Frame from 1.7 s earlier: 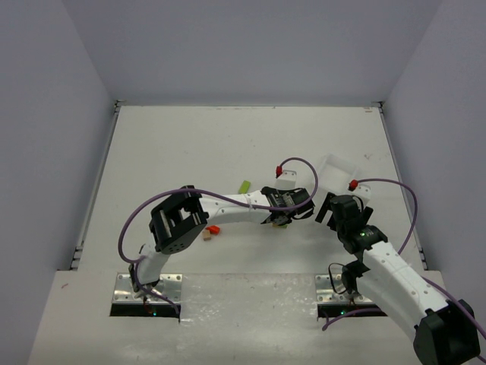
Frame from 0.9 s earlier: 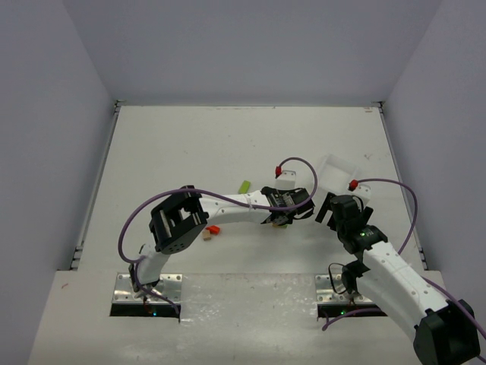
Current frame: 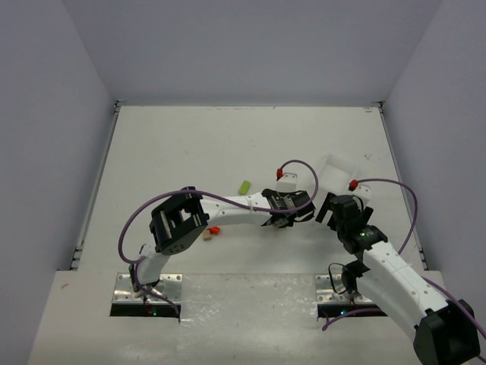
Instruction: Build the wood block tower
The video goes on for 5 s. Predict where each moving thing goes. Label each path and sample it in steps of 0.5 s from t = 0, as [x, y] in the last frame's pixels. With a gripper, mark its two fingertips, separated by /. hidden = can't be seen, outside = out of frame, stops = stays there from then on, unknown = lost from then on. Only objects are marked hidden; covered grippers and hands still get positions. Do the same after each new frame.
robot's left gripper: [275, 216]/[284, 217] [271, 214]/[283, 216] [268, 196]/[296, 203] [204, 193]/[231, 190] [165, 210]/[188, 196] [154, 210]/[175, 194] [153, 211]/[174, 194] [154, 210]/[176, 194] [155, 211]/[177, 194] [157, 210]/[179, 194] [162, 210]/[183, 195]
robot's right gripper: [323, 211]/[347, 222] [323, 211]/[347, 222] [323, 212]/[347, 222] [300, 209]/[325, 209] [231, 236]/[255, 222] [196, 255]/[217, 238] [190, 251]/[209, 237] [193, 245]/[207, 236] [197, 239]/[205, 235] [199, 239]/[204, 236] [202, 240]/[207, 237]

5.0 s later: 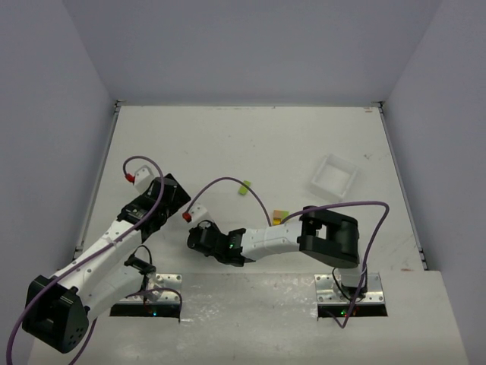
plain wooden cube: hidden [213, 243] [250, 221] [268, 170] [283, 162] [295, 175] [294, 217] [291, 215] stops
robot's left gripper: [162, 210]/[183, 195] [178, 227]/[199, 214] [185, 228]/[204, 216] [187, 229]/[208, 219] [188, 225]/[210, 218] [191, 226]/[213, 220] stops
robot's right gripper: [202, 240]/[207, 237] [210, 246]/[214, 242] [249, 226]/[253, 223] [269, 181]/[273, 175] [289, 147]/[294, 142] [296, 179]/[299, 175] [295, 220]/[297, 215] [291, 218]/[293, 213] [290, 219]/[292, 216] stops

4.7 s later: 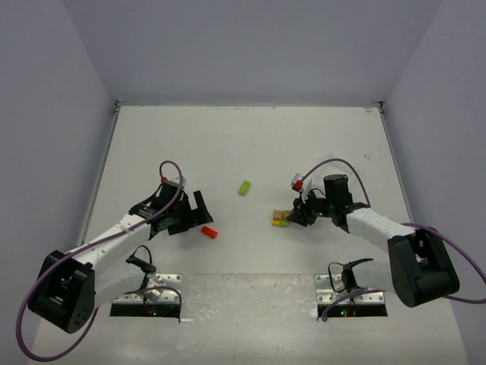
robot's left gripper: [190, 228]/[212, 221] [190, 228]/[213, 222] [190, 228]/[213, 222] [191, 228]/[213, 222] [191, 227]/[213, 222] [192, 224]/[214, 218] [194, 215]/[216, 207] [189, 206]/[212, 195] [185, 207]/[209, 198] stops
robot's right gripper: [287, 218]/[290, 214] [286, 218]/[288, 215] [285, 219]/[288, 215] [285, 219]/[287, 215] [284, 222]/[288, 215] [281, 227]/[291, 209] [275, 197]/[288, 176] [269, 124]/[290, 121] [261, 201]/[284, 198] [255, 210]/[278, 204] [252, 215]/[274, 207]

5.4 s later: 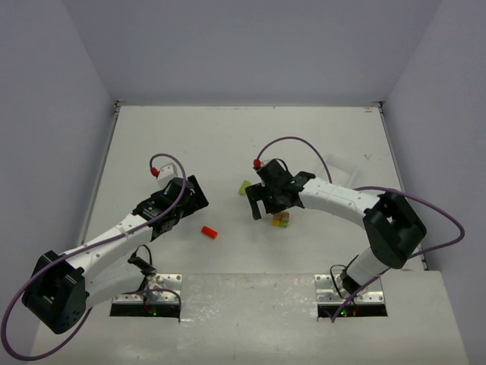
robot's right gripper: [254, 216]/[277, 209] [254, 218]/[278, 211] [259, 210]/[285, 205] [267, 212]/[293, 213] [270, 214]/[290, 216] [273, 215]/[290, 217] [274, 215]/[290, 217] [271, 214]/[288, 216] [270, 212]/[288, 214] [259, 205]/[284, 205] [252, 209]/[276, 206]

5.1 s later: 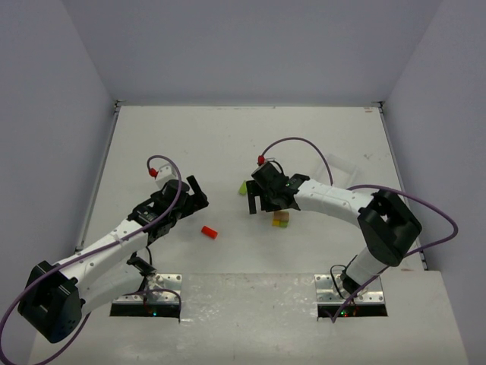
robot's right gripper: [252, 209]/[276, 207] [252, 209]/[276, 207] [252, 209]/[276, 208] [252, 210]/[277, 209] [253, 211]/[278, 210] [253, 212]/[278, 211] [254, 203]/[280, 202] [267, 211]/[293, 214] [265, 213]/[291, 217] stops

